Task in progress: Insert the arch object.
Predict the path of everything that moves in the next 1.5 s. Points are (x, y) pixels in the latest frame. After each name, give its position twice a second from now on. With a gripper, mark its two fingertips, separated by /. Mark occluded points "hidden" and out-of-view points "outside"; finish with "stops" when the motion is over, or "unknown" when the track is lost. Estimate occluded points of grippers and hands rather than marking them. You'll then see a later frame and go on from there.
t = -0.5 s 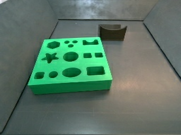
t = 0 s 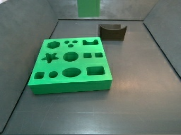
green arch block: (89, 2) (81, 12) (89, 26) (94, 36)
green shape board: (71, 64) (71, 64) (71, 64) (75, 63)
robot gripper: outside (70, 11)/(91, 10) (79, 26)/(98, 26) (85, 37)/(103, 37)

